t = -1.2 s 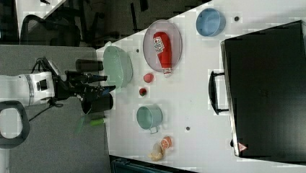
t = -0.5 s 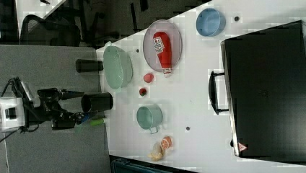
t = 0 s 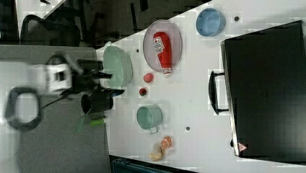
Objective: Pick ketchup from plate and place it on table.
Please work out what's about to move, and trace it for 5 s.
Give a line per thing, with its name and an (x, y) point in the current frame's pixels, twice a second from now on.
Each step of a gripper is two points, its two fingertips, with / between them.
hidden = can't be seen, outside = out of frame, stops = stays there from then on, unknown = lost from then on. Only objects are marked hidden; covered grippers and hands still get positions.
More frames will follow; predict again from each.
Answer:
red ketchup bottle: (163, 52) (163, 52) (163, 52) (163, 52) (159, 52) (148, 51) (137, 50) (136, 57) (149, 75) (161, 92) (174, 97)
black robot gripper: (112, 76)/(124, 91) (134, 67)/(142, 76) (156, 58)/(159, 61) (169, 57)/(164, 58) (172, 57)/(161, 59) (160, 57)/(150, 58) (149, 56)/(138, 57) (147, 64)/(137, 66) (158, 83)/(148, 85) (169, 102)/(159, 104) (181, 106)/(172, 108)

